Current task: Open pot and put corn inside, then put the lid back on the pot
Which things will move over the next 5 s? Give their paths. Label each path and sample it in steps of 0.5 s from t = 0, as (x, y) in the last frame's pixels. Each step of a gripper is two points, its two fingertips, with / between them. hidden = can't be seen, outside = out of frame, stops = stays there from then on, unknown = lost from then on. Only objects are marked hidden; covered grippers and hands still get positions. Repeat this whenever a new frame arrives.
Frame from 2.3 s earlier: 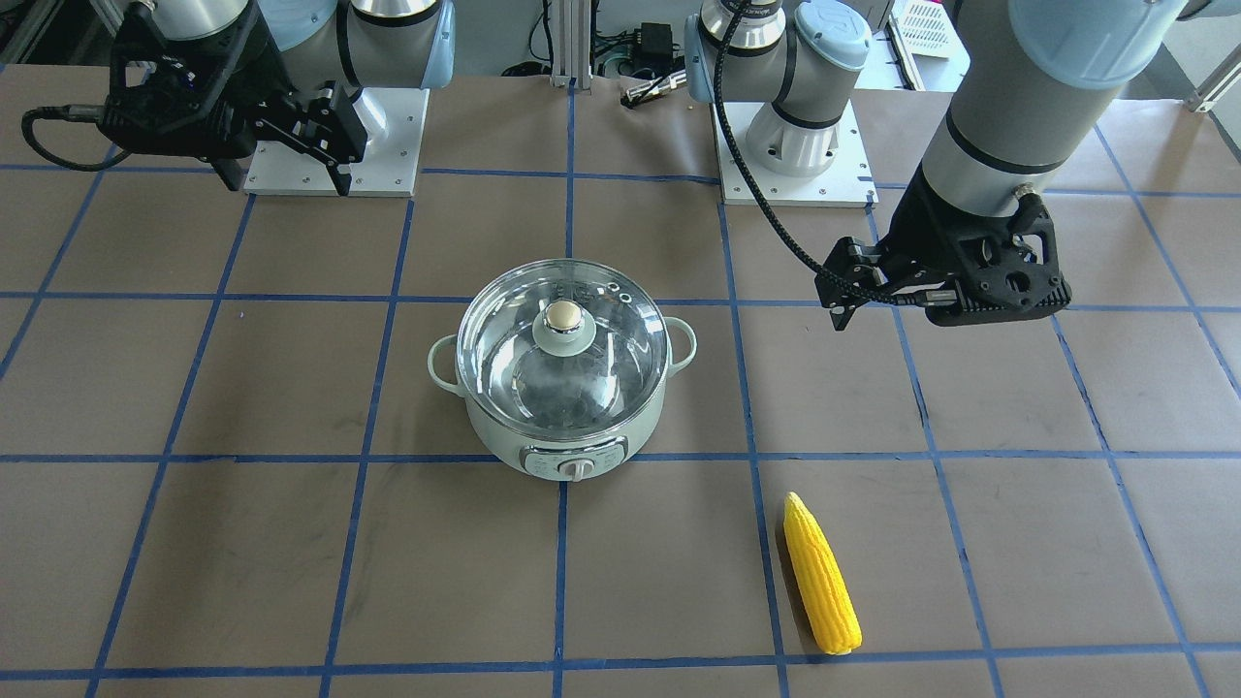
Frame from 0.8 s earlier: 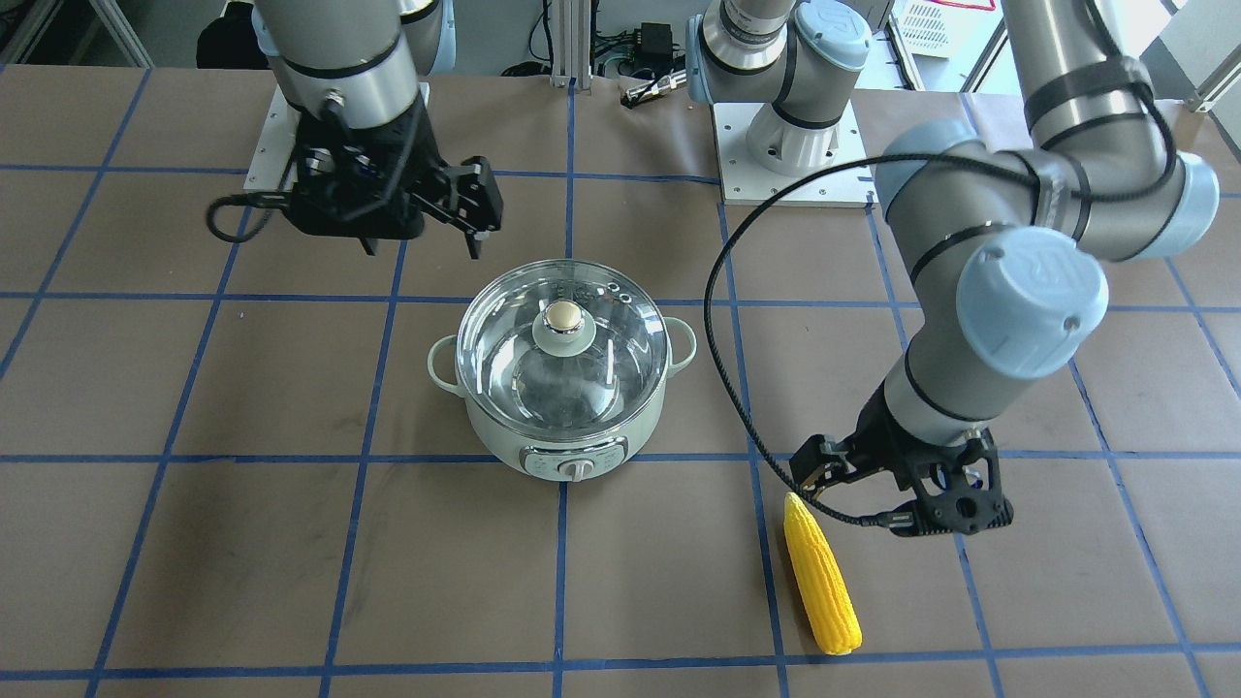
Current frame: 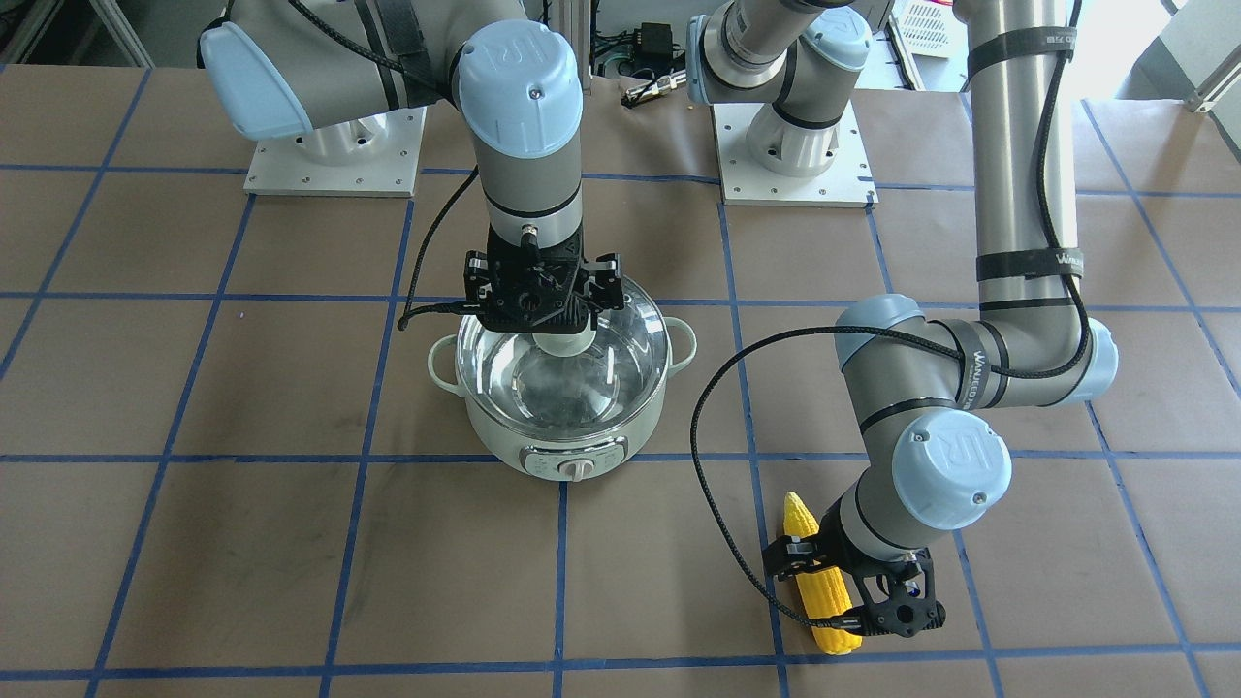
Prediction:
glass pot lid with knob: (562, 345) (562, 345) (562, 345) (550, 340) (513, 326) (454, 307) (362, 281) (289, 259) (289, 257) (290, 256) (306, 257)
yellow corn cob: (820, 574) (832, 569) (843, 564) (843, 541) (817, 482) (763, 431) (667, 391) (589, 361) (577, 361) (564, 363) (555, 371)
robot's left gripper: (856, 571)/(783, 577) (848, 579)/(779, 586) (831, 585)/(798, 588) (873, 556)/(837, 560) (860, 487)/(832, 491) (763, 434)/(733, 437) (647, 387)/(619, 386) (613, 365)/(587, 364) (597, 356)/(572, 354) (605, 357)/(556, 354) (626, 349)/(549, 346)
robot's right gripper: (589, 330)/(506, 326) (595, 329)/(518, 326) (586, 332)/(529, 330) (580, 333)/(538, 332) (569, 324)/(524, 324) (447, 272)/(396, 273) (317, 239)/(262, 239) (302, 228)/(247, 229) stops

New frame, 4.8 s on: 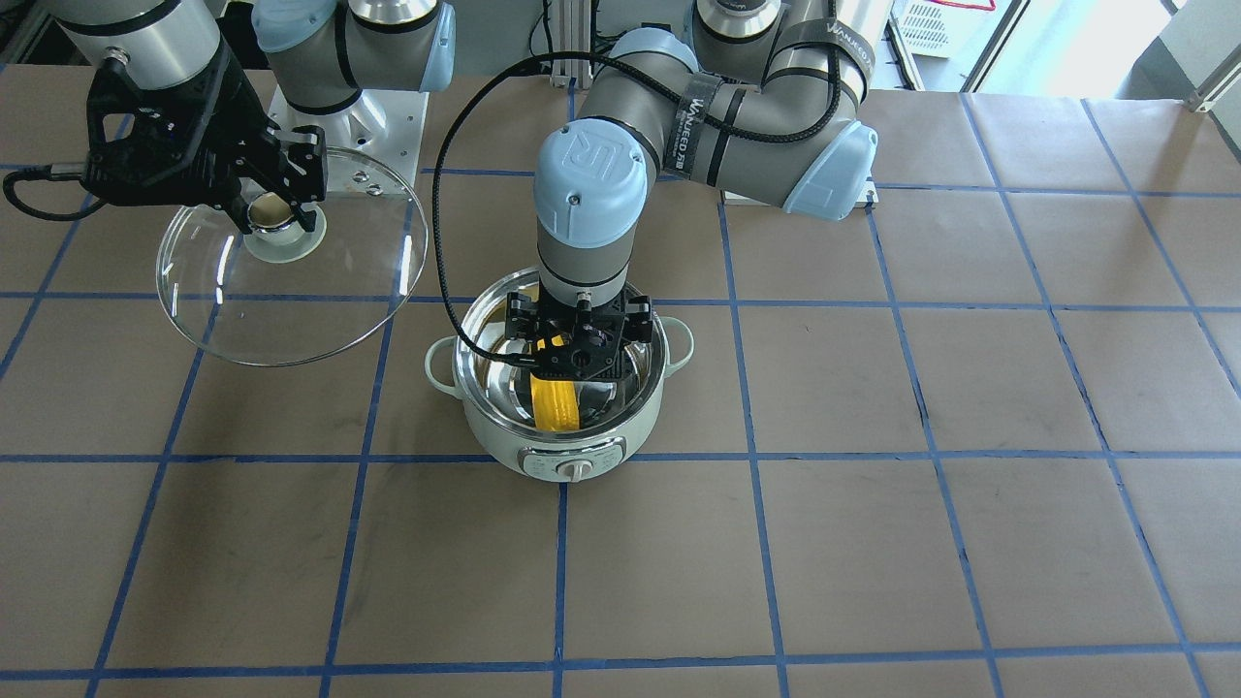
glass pot lid with knob: (293, 256) (337, 260) (422, 288) (541, 336) (559, 344) stops
robot's left gripper: (621, 350)/(546, 347) (679, 357)/(595, 359) (862, 371)/(770, 384) (942, 357)/(843, 370) (930, 346)/(833, 358) (919, 332)/(822, 343) (898, 316)/(805, 324) stops
robot's right gripper: (305, 226)/(250, 226) (319, 228)/(264, 228) (490, 284)/(441, 283) (579, 324)/(534, 322) (580, 333)/(536, 332) (580, 333)/(536, 332) (580, 333)/(536, 331) (582, 331)/(539, 329) (582, 331)/(539, 329) (580, 333)/(537, 331) (595, 330)/(524, 328)

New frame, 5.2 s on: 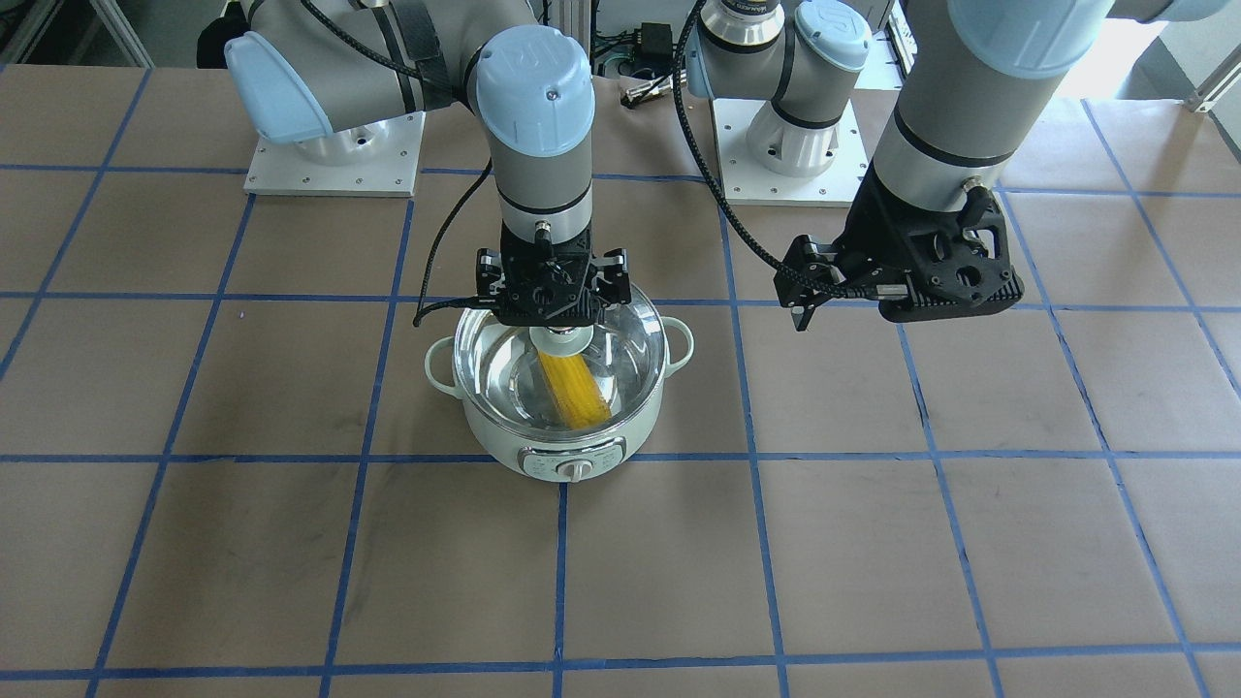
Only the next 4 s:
robot's right gripper: (596, 326)/(515, 323) (517, 271)/(428, 266) (365, 226)/(266, 222) (350, 221)/(250, 218) stops

